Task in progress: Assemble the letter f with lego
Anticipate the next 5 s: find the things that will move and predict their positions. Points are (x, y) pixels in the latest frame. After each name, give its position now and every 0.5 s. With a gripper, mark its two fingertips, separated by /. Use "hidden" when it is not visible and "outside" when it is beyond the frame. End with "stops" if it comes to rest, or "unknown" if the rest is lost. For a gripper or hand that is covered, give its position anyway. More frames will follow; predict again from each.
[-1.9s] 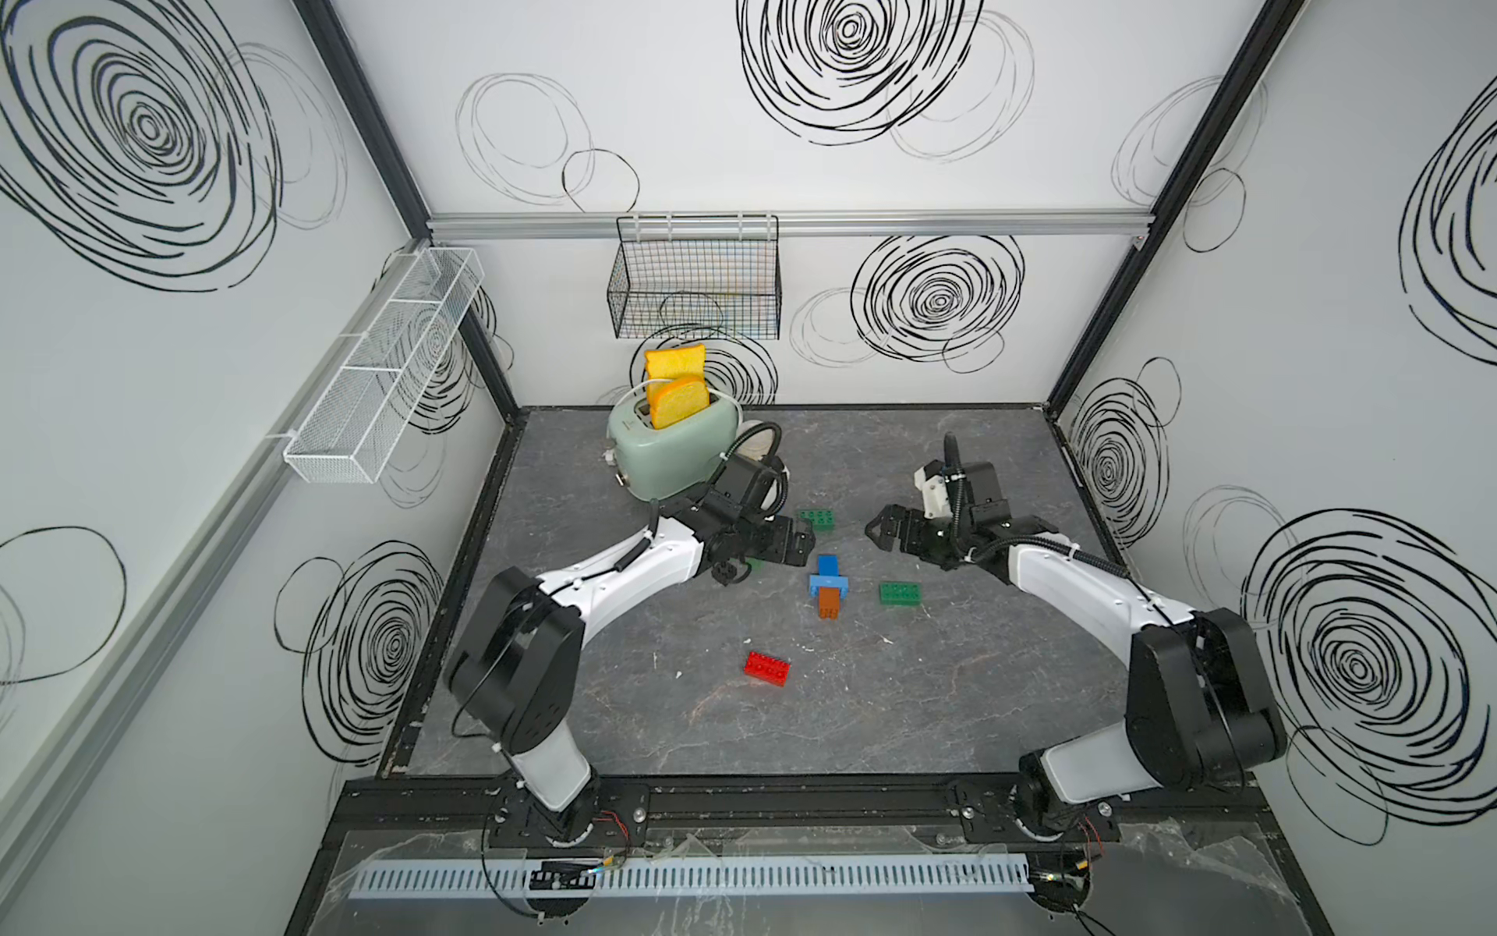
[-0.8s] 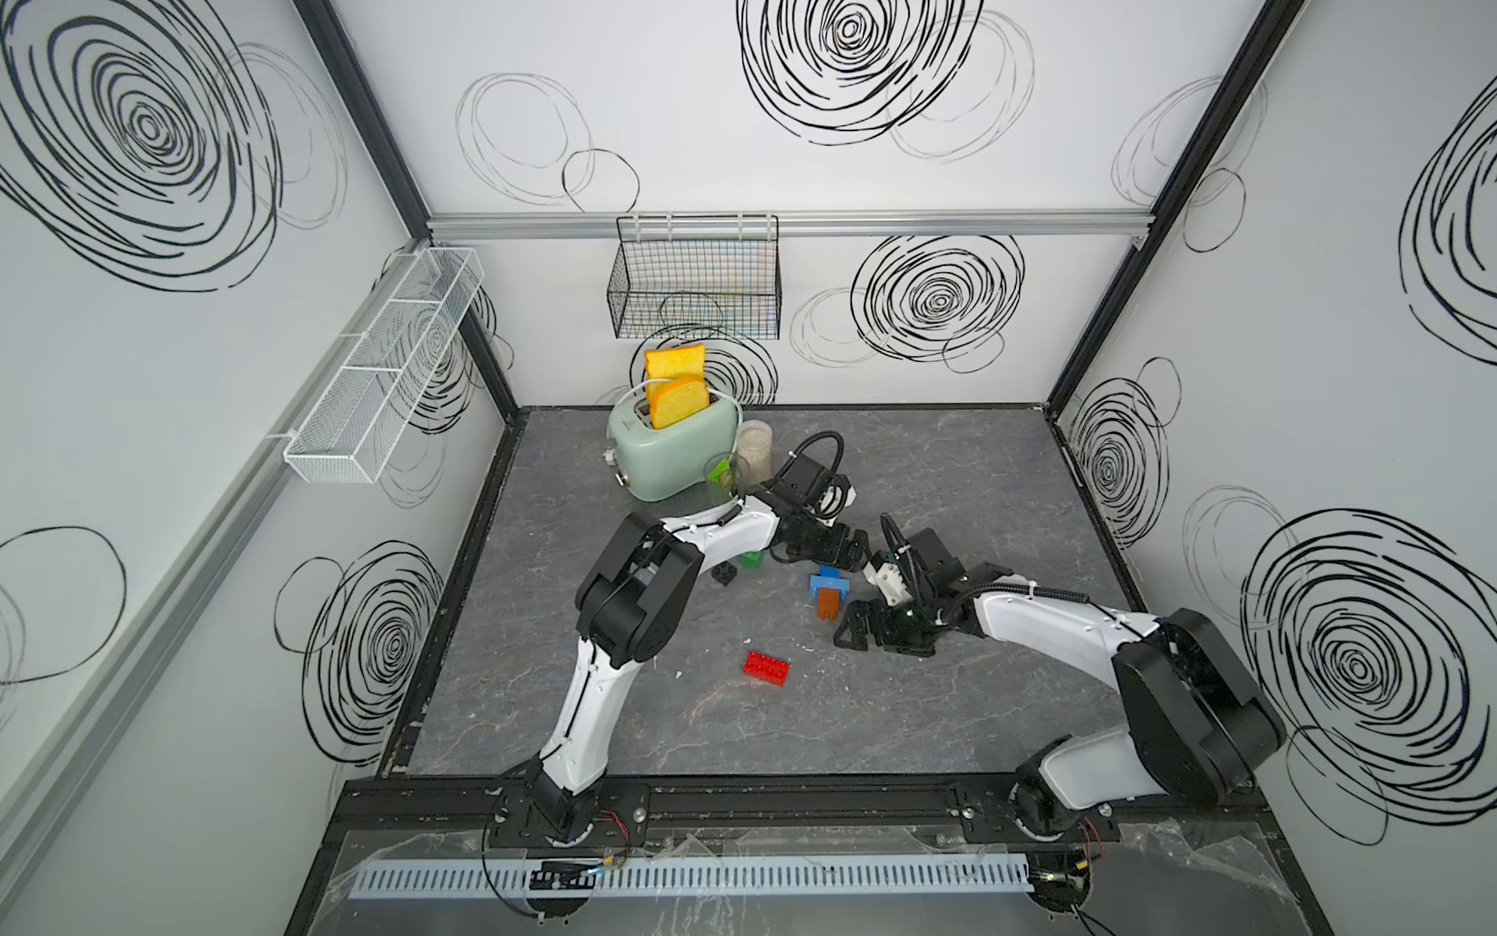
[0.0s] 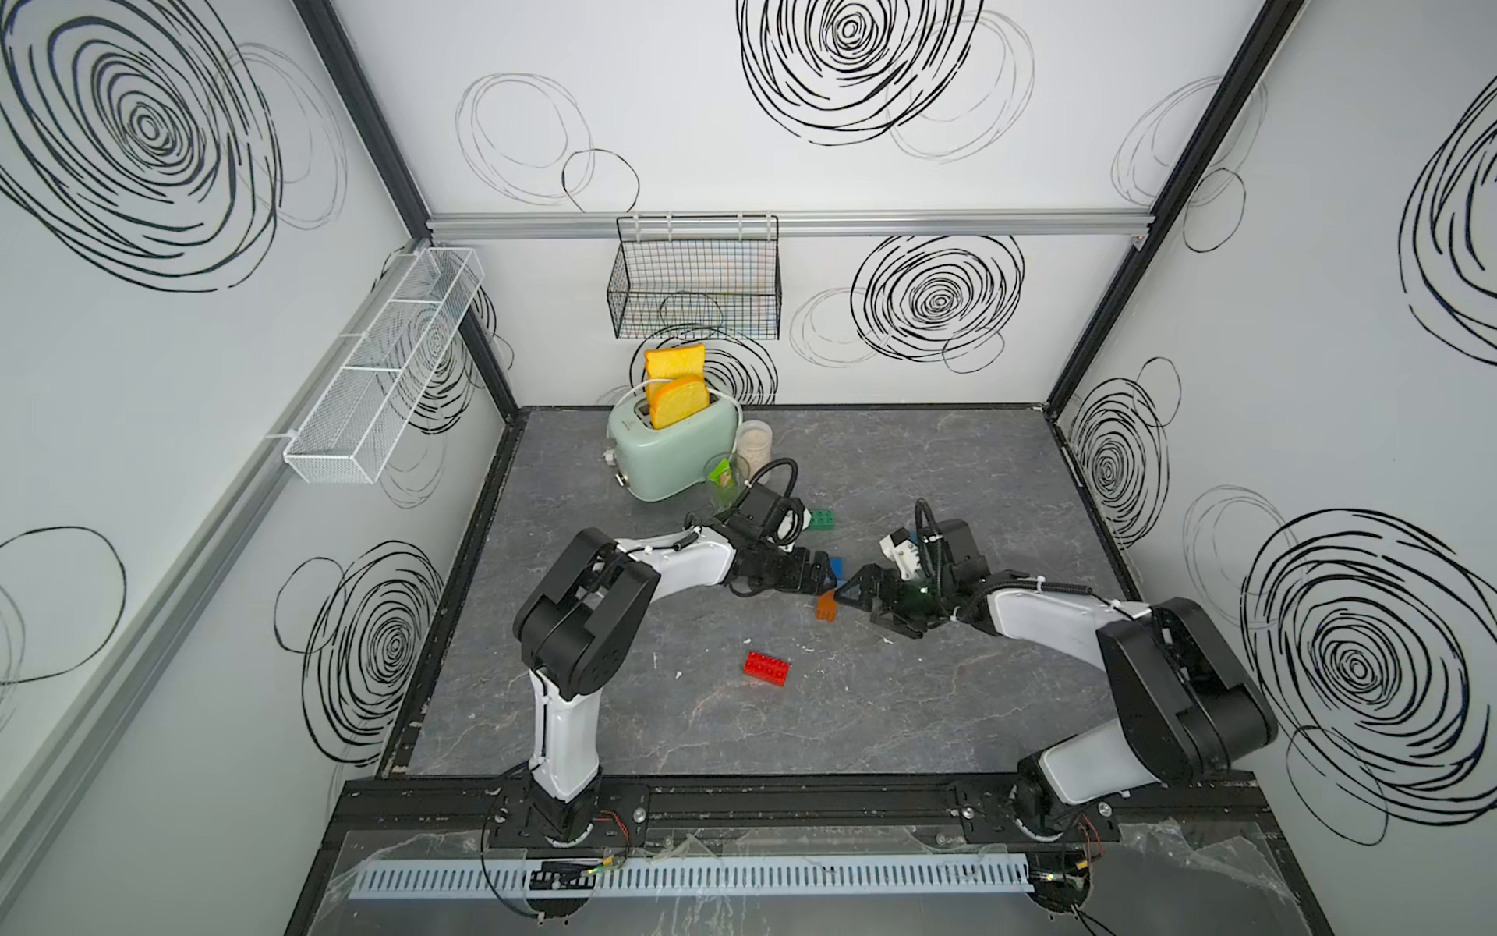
blue and orange lego stack: (828, 585) (828, 585) (828, 585) (828, 585) (829, 585) (835, 584) (836, 578) (834, 569) (805, 599) (781, 604) (779, 601)
left gripper: (826, 592)/(835, 569) (847, 676)/(856, 641) (842, 629)/(807, 622) (844, 616)/(810, 610) (846, 606)/(813, 602) (849, 601)/(817, 599) (850, 592)/(820, 587) (849, 582)/(820, 574) (821, 597)/(788, 592) (798, 590)/(765, 587) (795, 585)/(763, 583)
right gripper: (854, 611)/(840, 590) (891, 604)/(877, 585) (896, 620)/(882, 601) (896, 628)/(882, 609) (895, 633)/(881, 614) (894, 634)/(879, 615) (894, 634)/(879, 615) (895, 631)/(881, 610) (901, 620)/(887, 599) stops

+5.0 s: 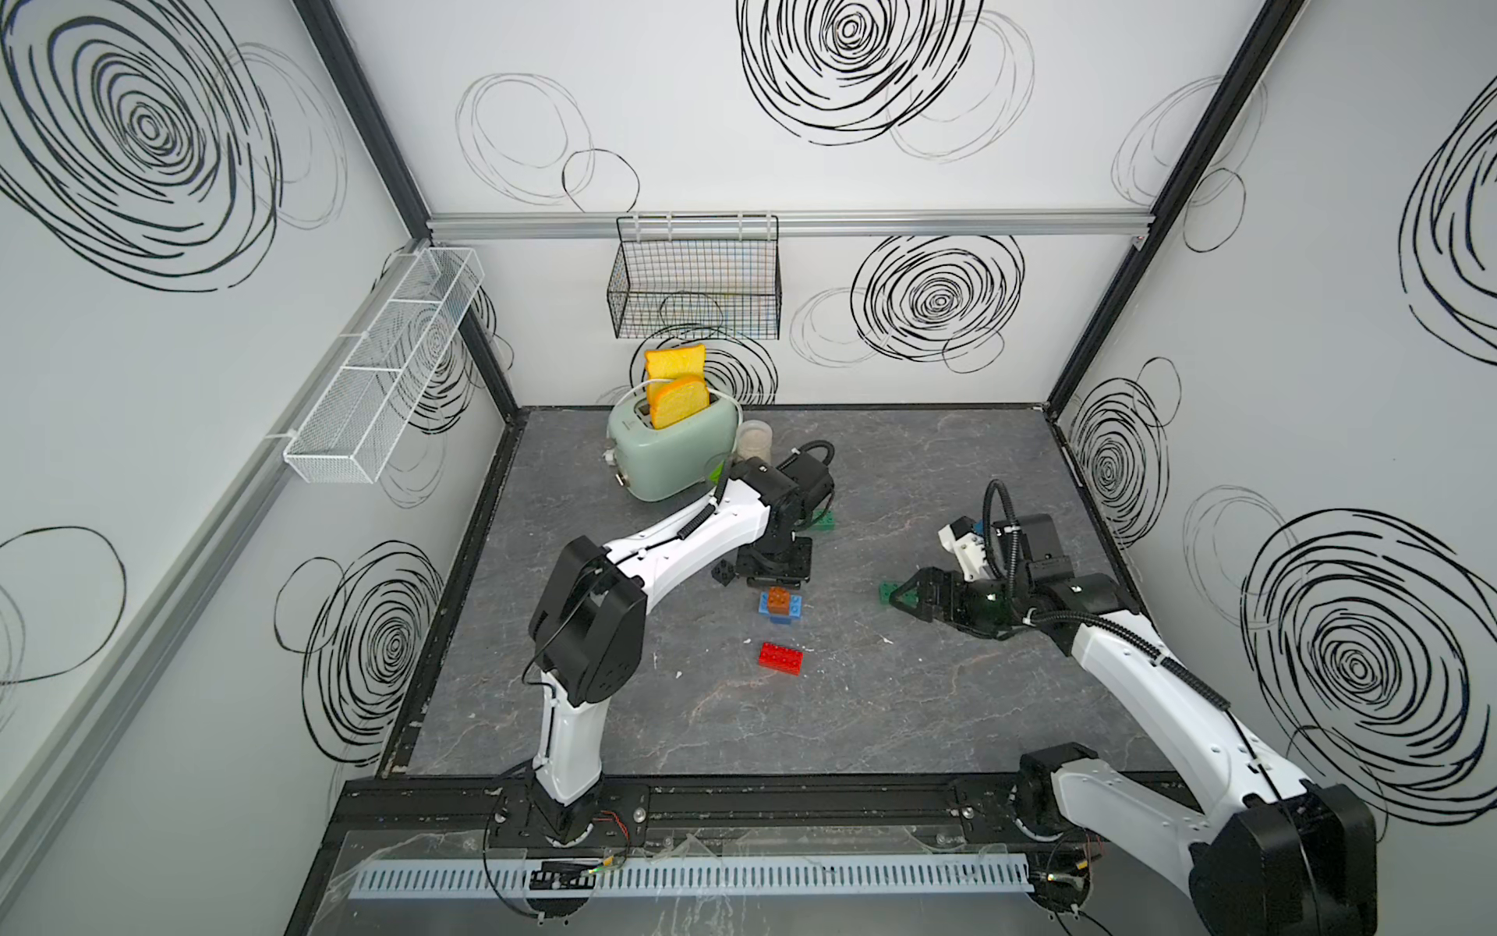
left gripper: (795, 585)/(763, 583) (798, 584)/(764, 581) (795, 584)/(763, 577) (768, 613)/(763, 584) (737, 625)/(737, 590) (717, 623)/(713, 592) (726, 594)/(714, 570) (747, 591)/(734, 570) stops
right gripper: (905, 615)/(889, 594) (905, 616)/(891, 595) (901, 616)/(889, 595) (881, 607)/(877, 584) (878, 597)/(877, 573) (880, 598)/(877, 574) (858, 575)/(855, 551) (802, 568)/(799, 546) (771, 584)/(767, 562) stops

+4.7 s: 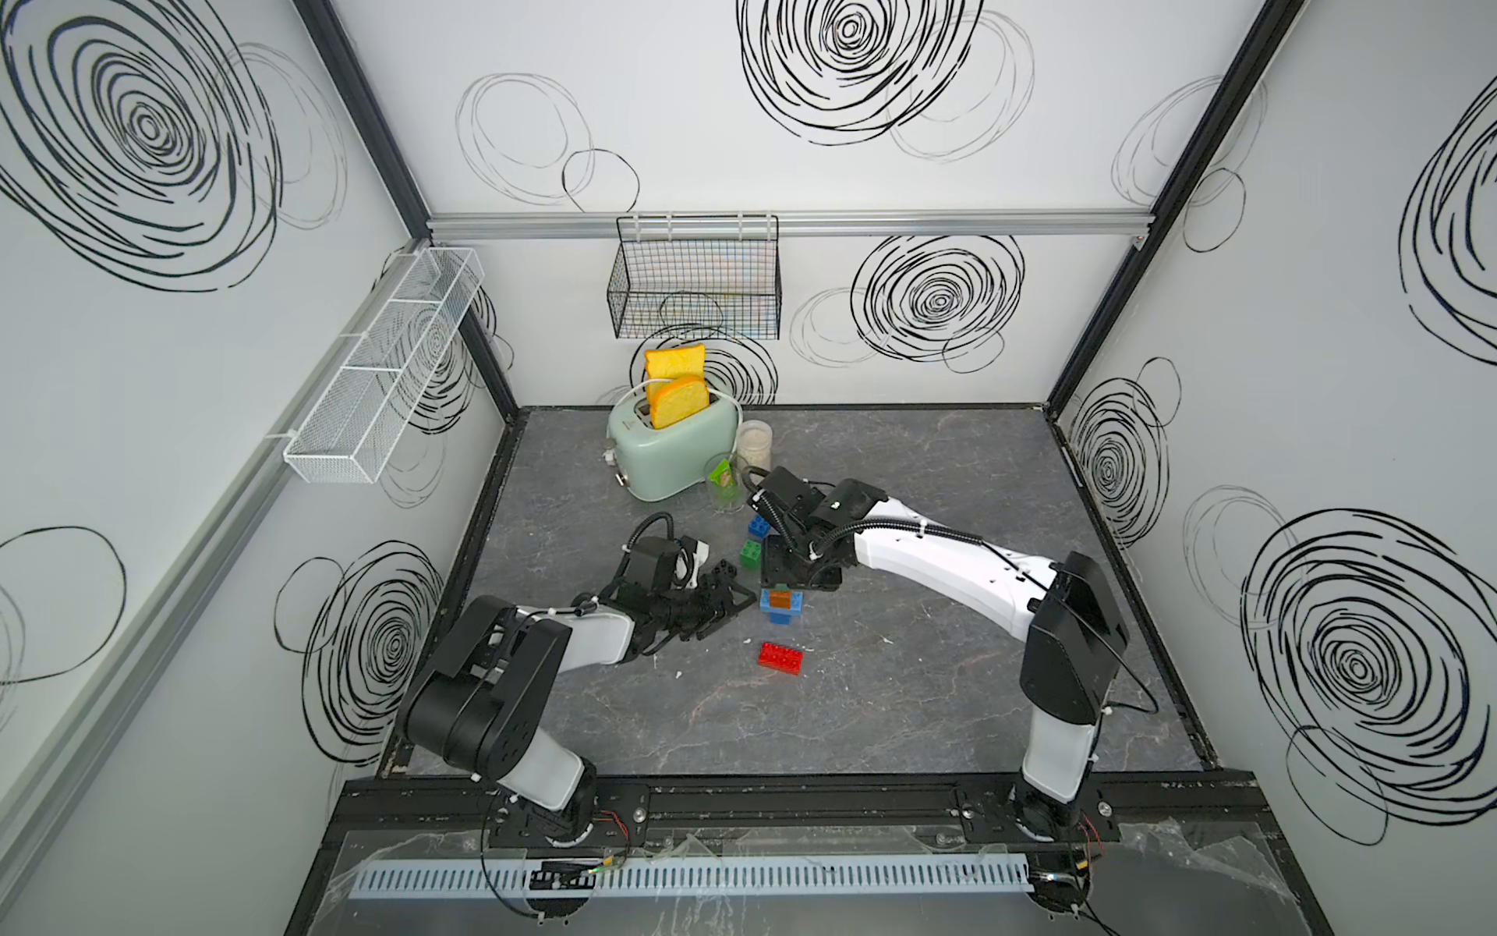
left gripper: (753, 601)/(739, 578) (750, 598)/(736, 575) (747, 596)/(733, 572) (742, 596)/(727, 573) (736, 599)/(720, 577) (734, 599)/(718, 578) (734, 599)/(718, 578) (735, 598)/(719, 577) (757, 608)/(742, 580) (782, 621)/(770, 584) (803, 632)/(789, 591)
right gripper: (772, 590)/(767, 569) (772, 593)/(767, 572) (772, 596)/(767, 574) (771, 600)/(766, 579) (770, 605)/(763, 584) (770, 604)/(763, 583) (772, 601)/(765, 580) (771, 598)/(764, 577) (791, 593)/(783, 573) (819, 588)/(808, 569) (837, 587)/(824, 568)

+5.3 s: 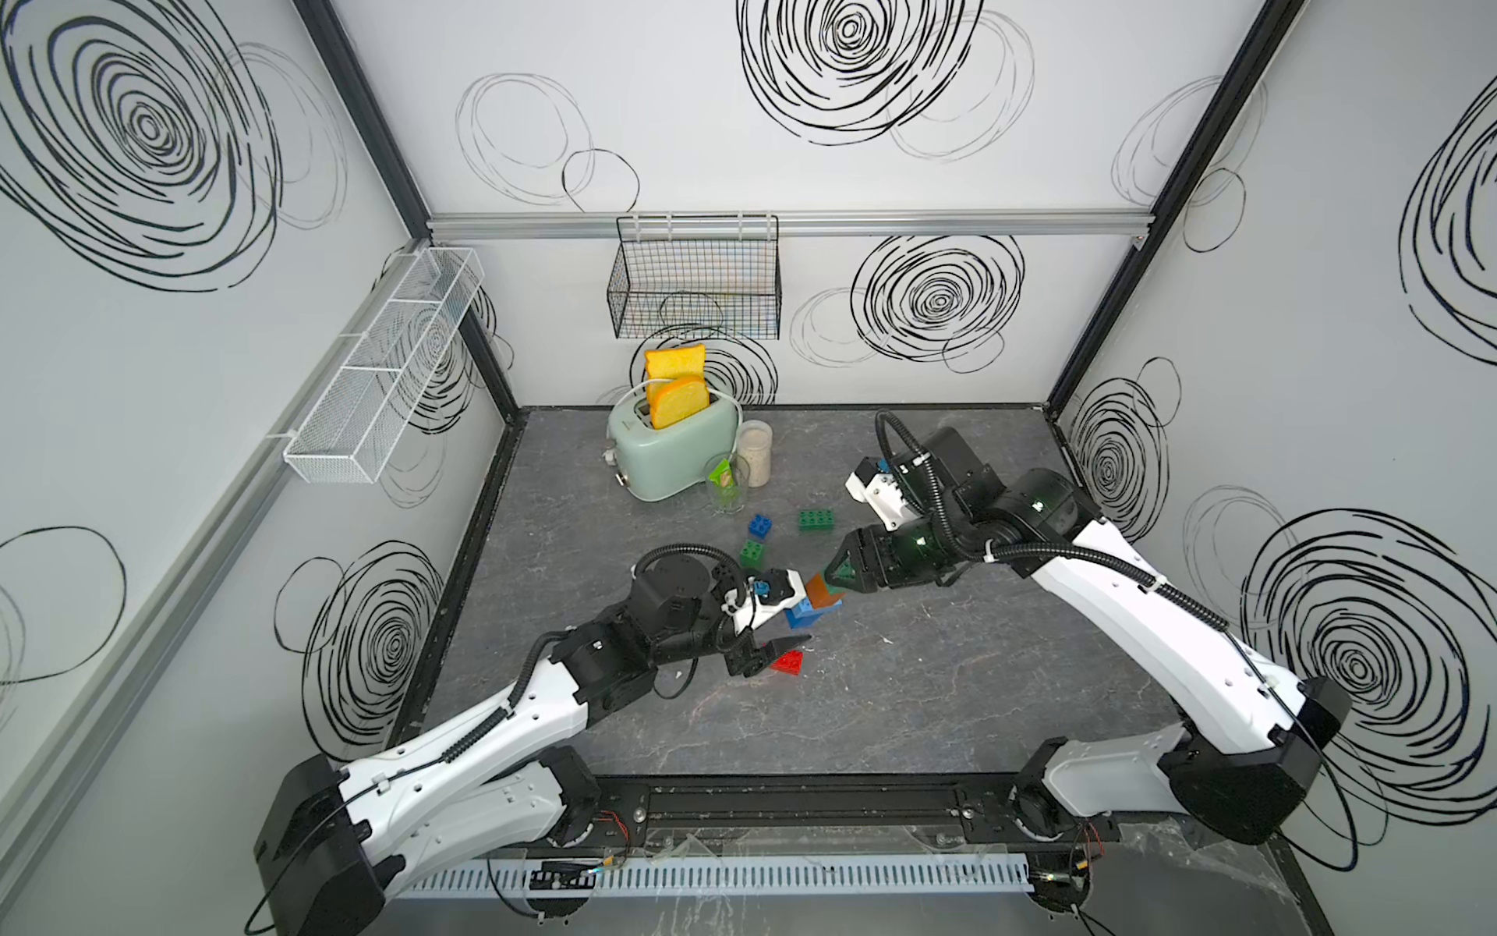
blue and orange lego stack: (802, 604) (802, 604) (802, 604) (801, 605) (830, 603) (929, 596) (948, 591) (953, 600) stops
long green lego brick: (840, 578) (840, 578) (840, 579) (842, 582) (865, 573) (942, 557) (950, 555) (946, 564) stops
left gripper: (812, 636)/(793, 597) (809, 634)/(793, 597) (808, 625)/(791, 598) (806, 621)/(790, 600) (828, 616)/(813, 595) (926, 606)/(917, 585) (949, 596)/(938, 577) (946, 597)/(934, 576) (892, 578)/(882, 552) (780, 578)/(774, 549) (720, 613)/(716, 583)
right gripper: (840, 590)/(826, 571) (840, 590)/(826, 571) (838, 591)/(824, 572) (837, 587)/(821, 568) (897, 523)/(881, 500) (958, 499)/(946, 474) (962, 527)/(952, 503) (959, 538)/(949, 514) (922, 543)/(913, 522) (840, 536)/(833, 515) (794, 516)/(790, 491)

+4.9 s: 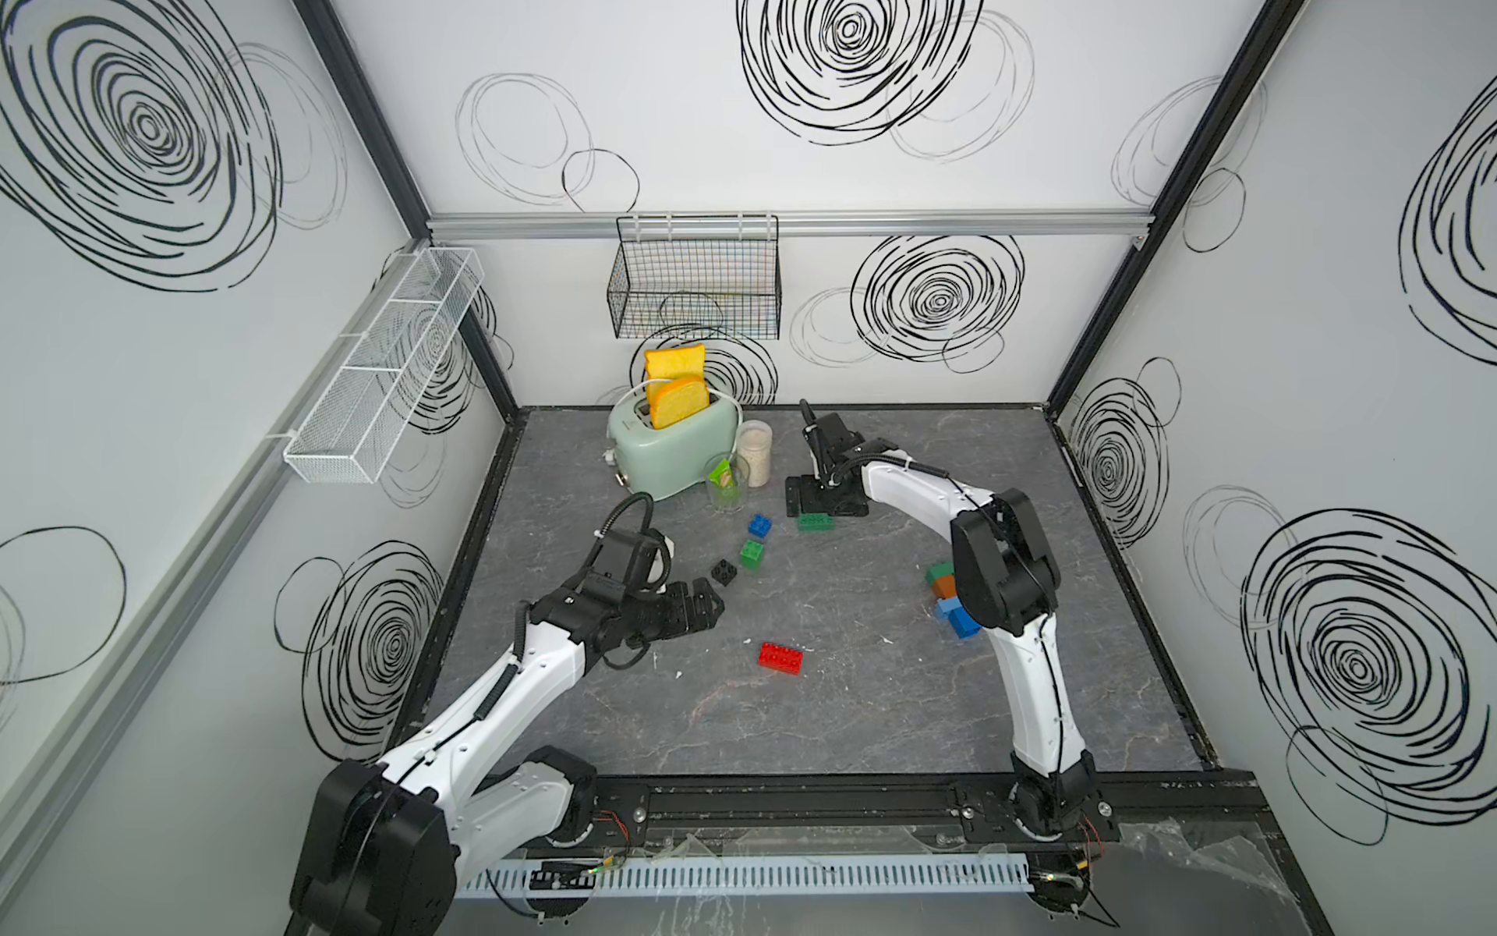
long green lego brick: (814, 519) (818, 521) (833, 517) (861, 512) (879, 516) (882, 515) (882, 519) (882, 524) (882, 529) (844, 565) (807, 601)
small green lego brick: (751, 552) (751, 552) (751, 552) hidden hidden hidden hidden hidden (812, 611) stops
left gripper: (718, 620)/(713, 590) (728, 586)/(725, 555) (748, 566)/(751, 535) (766, 565)/(776, 538) (763, 566)/(772, 542) (783, 578)/(792, 554) (804, 586)/(811, 561) (823, 594)/(828, 566) (842, 601)/(844, 571) (772, 618)/(771, 586) (702, 634)/(697, 601)
right gripper: (793, 515)/(788, 489) (800, 521)/(797, 496) (818, 519)/(815, 497) (845, 512)/(843, 493) (864, 514)/(862, 496) (868, 513)/(864, 494) (868, 517)/(863, 498) (868, 523)/(863, 504) (868, 529)/(863, 510) (830, 567)/(826, 548) (793, 606)/(788, 585)

